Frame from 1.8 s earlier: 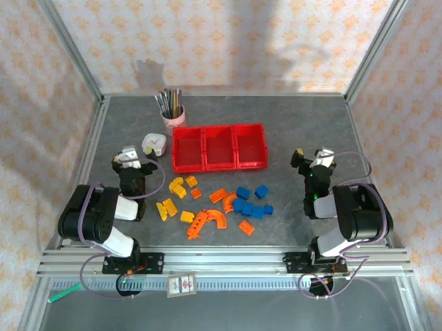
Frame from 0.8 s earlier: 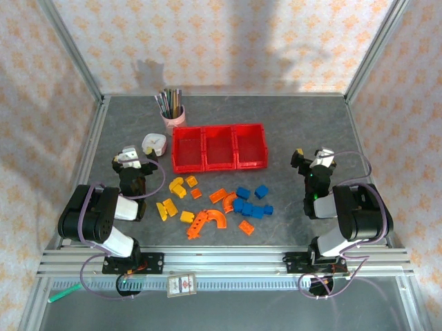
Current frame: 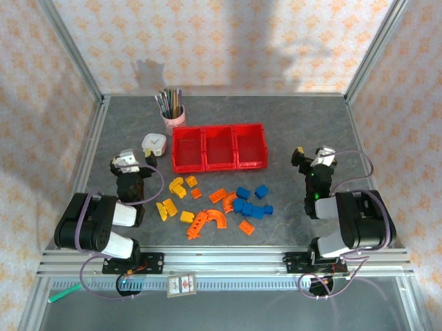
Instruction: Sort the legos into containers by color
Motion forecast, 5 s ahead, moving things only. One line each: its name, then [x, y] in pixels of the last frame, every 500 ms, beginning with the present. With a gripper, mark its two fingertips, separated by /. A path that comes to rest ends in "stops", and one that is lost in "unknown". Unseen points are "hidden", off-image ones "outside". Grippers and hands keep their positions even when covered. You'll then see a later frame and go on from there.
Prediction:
robot's left gripper: [121, 155]/[146, 150] [113, 152]/[137, 143] [122, 163]/[139, 149] [151, 174]/[171, 163] [166, 194]/[186, 187] [170, 193]/[187, 186] [171, 193]/[185, 186] [174, 192]/[183, 187] [179, 189]/[185, 186] [180, 180]/[187, 177] [174, 145]/[181, 142]
robot's right gripper: [302, 148]/[325, 155] [307, 131]/[329, 141] [291, 147]/[309, 160] [257, 162]/[278, 168] [226, 185]/[248, 185] [224, 183]/[246, 182] [225, 181]/[247, 180] [225, 181]/[247, 180] [225, 180]/[247, 179] [222, 172]/[244, 171] [223, 159]/[246, 160]

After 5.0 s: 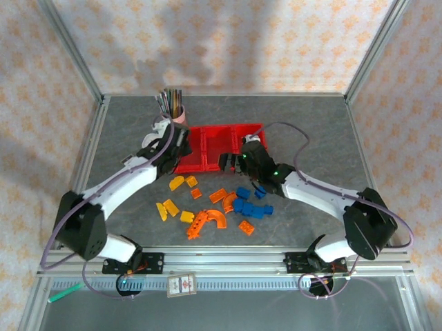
robot's left gripper: [174, 144]/[181, 142] [183, 142]/[190, 140] [178, 144]/[189, 142] [166, 174]/[180, 171] [168, 181]/[184, 180] [175, 184]/[187, 184] [178, 185]/[183, 185] [174, 186]/[179, 185] [169, 174]/[174, 173] [180, 147]/[184, 147] [179, 144]/[190, 144]
robot's right gripper: [224, 158]/[246, 160] [228, 156]/[251, 158] [228, 157]/[251, 157] [221, 175]/[244, 173] [222, 177]/[244, 176] [222, 177]/[245, 176] [222, 177]/[245, 176] [222, 176]/[244, 176] [218, 169]/[241, 169] [225, 160]/[248, 161] [225, 158]/[248, 158]

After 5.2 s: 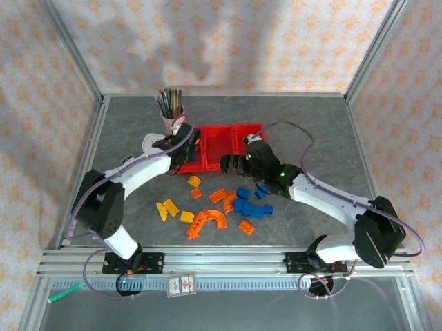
small yellow lego brick: [194, 181] hidden hidden hidden hidden hidden hidden hidden hidden [194, 159] [194, 159]
robot's left gripper: [177, 151]/[189, 151] [179, 178]/[195, 175] [182, 184]/[200, 178] [186, 183]/[201, 177] [187, 181]/[198, 177] [187, 182]/[195, 178] [184, 182]/[190, 179] [179, 164]/[186, 161] [175, 148]/[185, 145] [171, 145]/[185, 142] [158, 181]/[173, 176]
robot's right gripper: [224, 160]/[247, 161] [228, 179]/[250, 179] [227, 178]/[249, 177] [227, 178]/[249, 177] [228, 178]/[249, 177] [227, 178]/[249, 177] [226, 177]/[247, 176] [222, 172]/[243, 171] [221, 165]/[243, 165] [219, 165]/[241, 164] [207, 187]/[228, 182]

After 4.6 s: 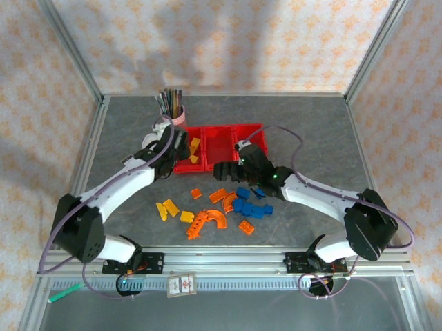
yellow curved lego brick: [162, 211] [162, 211] [162, 211] hidden hidden hidden hidden hidden hidden hidden [182, 159]
robot's left gripper: [168, 149]/[182, 145] [155, 189]/[170, 183] [154, 205]/[165, 199] [157, 208]/[163, 205] [158, 206]/[163, 204] [158, 206]/[163, 204] [160, 196]/[164, 194] [174, 154]/[178, 153] [179, 146]/[187, 144] [173, 145]/[187, 142] [157, 190]/[174, 184]
robot's right gripper: [217, 168]/[239, 167] [206, 192]/[227, 187] [202, 199]/[223, 194] [202, 201]/[223, 195] [201, 200]/[222, 194] [201, 199]/[222, 194] [202, 198]/[224, 193] [216, 175]/[237, 174] [222, 169]/[244, 169] [221, 174]/[243, 172] [214, 192]/[236, 188]

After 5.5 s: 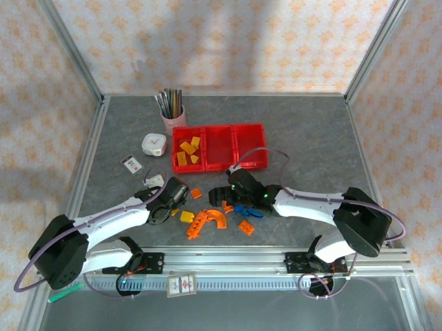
long yellow lego brick: [171, 207] hidden hidden hidden hidden hidden hidden [183, 153] stops
robot's left gripper: [160, 205]/[177, 196] [165, 205]/[177, 199] [166, 204]/[172, 201] [169, 166]/[176, 163] [176, 145]/[184, 143] [175, 142]/[188, 138] [171, 179]/[189, 176] [174, 211]/[193, 209] [177, 213]/[195, 211] [183, 213]/[193, 212] [178, 205]/[187, 202]
robot's right gripper: [212, 195]/[234, 192] [212, 195]/[234, 192] [212, 195]/[234, 192] [219, 183]/[240, 182] [221, 176]/[243, 175] [222, 176]/[244, 174] [219, 191]/[240, 186] [221, 203]/[243, 200] [219, 203]/[239, 200] [219, 203]/[239, 200] [216, 198]/[237, 195]

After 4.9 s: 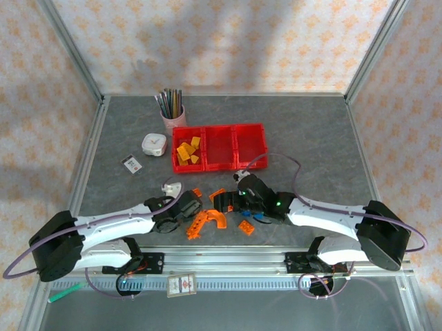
robot's left gripper: [178, 210]/[188, 208] [179, 167]/[188, 164] [181, 142]/[191, 138] [174, 138]/[191, 131] [160, 166]/[181, 158] [154, 184]/[176, 173] [150, 192]/[171, 180] [149, 193]/[170, 182] [151, 176]/[173, 165] [168, 167]/[190, 157] [166, 163]/[188, 153]
robot's right gripper: [216, 200]/[237, 197] [220, 184]/[241, 184] [219, 176]/[242, 175] [212, 177]/[235, 173] [199, 192]/[221, 184] [193, 194]/[209, 186] [189, 196]/[201, 191] [193, 194]/[199, 191] [197, 171]/[204, 169] [211, 138]/[221, 136] [210, 146]/[226, 143]

